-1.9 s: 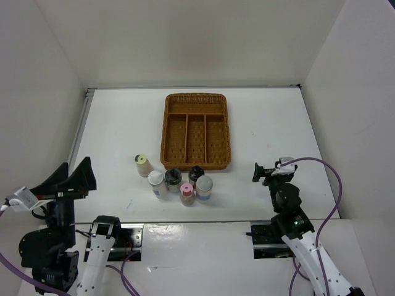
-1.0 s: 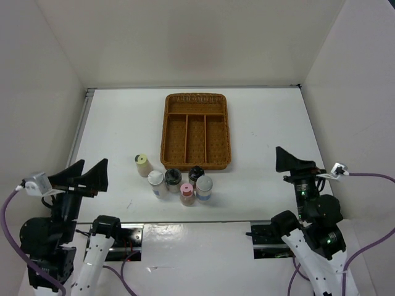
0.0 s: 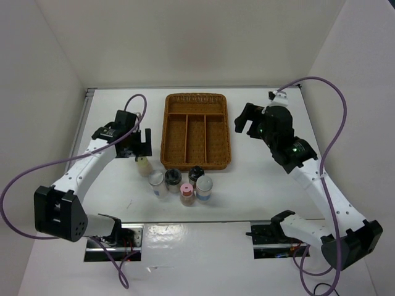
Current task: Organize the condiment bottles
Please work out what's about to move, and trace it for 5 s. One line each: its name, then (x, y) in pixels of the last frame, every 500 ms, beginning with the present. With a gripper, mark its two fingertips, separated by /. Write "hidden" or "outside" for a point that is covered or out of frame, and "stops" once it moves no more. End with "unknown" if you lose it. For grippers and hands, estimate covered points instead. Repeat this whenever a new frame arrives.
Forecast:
yellow-capped bottle: (143, 165) (143, 165) (142, 164) (145, 119) (163, 117) (174, 118) (177, 120) stops
robot's left gripper: (129, 156)/(150, 154) (133, 160)/(151, 158) (135, 161)/(146, 160) (135, 112)/(148, 111) (158, 116)/(169, 117) (169, 111)/(179, 112) (166, 116)/(183, 118) (150, 122)/(172, 125) (144, 162)/(165, 166) (148, 174)/(169, 179) (146, 174)/(167, 178)
robot's right gripper: (236, 120)/(257, 124) (231, 122)/(252, 125) (229, 122)/(251, 125) (226, 126)/(247, 128) (213, 132)/(233, 130) (210, 132)/(230, 129) (207, 134)/(226, 130) (210, 133)/(230, 130) (210, 134)/(230, 132) (213, 133)/(233, 132) (216, 133)/(237, 134)

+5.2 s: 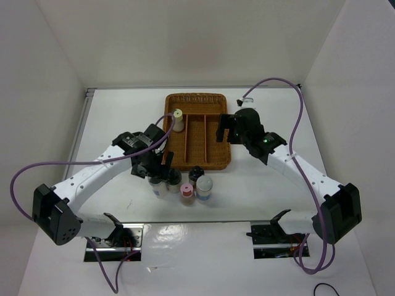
silver-lidded bottle with blue label: (158, 184) (156, 177) (153, 160) (173, 126) (191, 110) (194, 106) (195, 111) (196, 115) stops
robot's left gripper: (145, 177)/(166, 181) (148, 179)/(163, 181) (143, 158)/(159, 159) (160, 116)/(177, 118) (186, 100)/(200, 105) (187, 97)/(200, 100) (189, 101)/(201, 105) (190, 109)/(202, 113) (186, 107)/(204, 113) (154, 118)/(176, 126) (156, 161)/(175, 168)
robot's right gripper: (217, 133)/(238, 134) (219, 132)/(239, 133) (221, 131)/(242, 132) (230, 128)/(250, 131) (245, 124)/(266, 129) (247, 123)/(267, 129) (247, 124)/(267, 129) (246, 124)/(267, 130) (246, 124)/(266, 130) (246, 124)/(266, 130) (244, 127)/(264, 134)

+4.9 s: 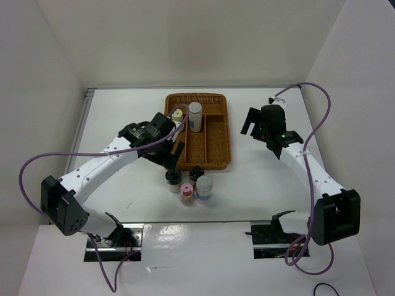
black-capped jar of white powder: (174, 180) (174, 180) (174, 180) (174, 180) (174, 178) (173, 163) (180, 144) (206, 125) (215, 115) (213, 114) (215, 118)
robot's left gripper: (156, 160)/(174, 168) (164, 165)/(179, 172) (167, 170)/(178, 175) (170, 173)/(178, 176) (172, 173)/(174, 174) (170, 161)/(173, 162) (176, 135)/(179, 136) (205, 115)/(208, 116) (216, 106)/(218, 107) (208, 104)/(211, 105) (213, 110)/(215, 111)
robot's right gripper: (244, 127)/(264, 134) (246, 126)/(266, 133) (247, 126)/(267, 133) (247, 126)/(267, 133) (247, 126)/(267, 133) (247, 126)/(267, 133) (245, 127)/(265, 134) (247, 127)/(267, 134) (254, 124)/(273, 131) stops

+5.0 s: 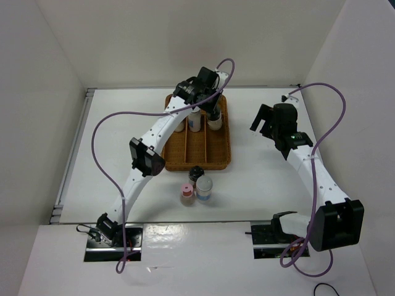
pink-capped bottle: (187, 194) (187, 194) (187, 194) (187, 194) (187, 194) (187, 194) (187, 194) (187, 194) (182, 192) (167, 172) (170, 132)
robot's left gripper: (213, 109)/(215, 111) (209, 108)/(218, 112) (195, 89)/(215, 97) (120, 93)/(147, 93) (103, 124)/(129, 122) (110, 131)/(135, 130) (110, 132)/(135, 130) (111, 132)/(136, 131) (111, 133)/(136, 131) (95, 131)/(121, 125) (111, 149)/(134, 142)
robot's right gripper: (254, 123)/(274, 131) (251, 125)/(271, 131) (234, 122)/(253, 117) (176, 171)/(188, 150) (174, 186)/(188, 169) (175, 193)/(189, 178) (176, 197)/(189, 183) (177, 198)/(189, 185) (180, 195)/(188, 187) (160, 175)/(169, 166) (167, 129)/(178, 123)

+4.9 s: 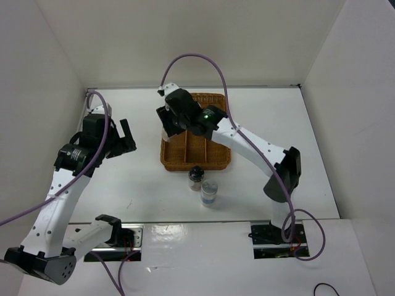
pink-capped bottle: (169, 131) (176, 136) (175, 134) (177, 132) stops
black-capped jar of brown spice: (196, 178) (196, 178) (196, 178) (196, 178) (196, 178) (196, 178) (196, 178) (196, 178) (196, 178) (197, 179) (193, 166)
robot's left gripper: (111, 149)/(134, 142) (111, 147)/(134, 140) (117, 146)/(139, 140) (119, 144)/(141, 138) (122, 147)/(144, 142) stops
robot's right gripper: (165, 129)/(176, 123) (170, 136)/(179, 130) (169, 133)/(178, 128) (166, 134)/(183, 124) (183, 147)/(202, 137) (196, 174)/(212, 166) (191, 172)/(206, 164) (191, 172)/(204, 166) (193, 171)/(202, 167) (194, 171)/(200, 168) (189, 163)/(195, 160)

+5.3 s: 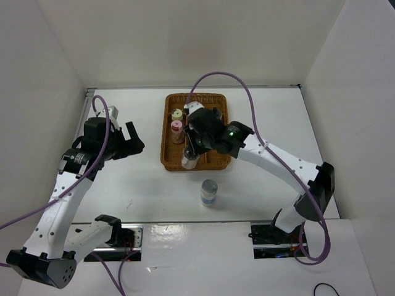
black-capped jar of brown spice: (191, 157) (213, 136) (218, 133) (218, 132) (218, 132) hidden (218, 132) (218, 132) (218, 132) hidden (218, 132)
silver-lidded bottle with blue label: (209, 192) (209, 192) (209, 192) (209, 192) (209, 192) (209, 192) (209, 192) (209, 192) (202, 174) (199, 144) (204, 130)
robot's right gripper: (190, 148)/(196, 145) (216, 125)/(222, 123) (216, 125)/(222, 123) (214, 126)/(221, 123) (209, 124)/(229, 119) (203, 177)/(224, 169) (201, 190)/(221, 182) (201, 191)/(216, 185) (196, 185)/(210, 179) (193, 136)/(208, 131) (193, 123)/(206, 119)

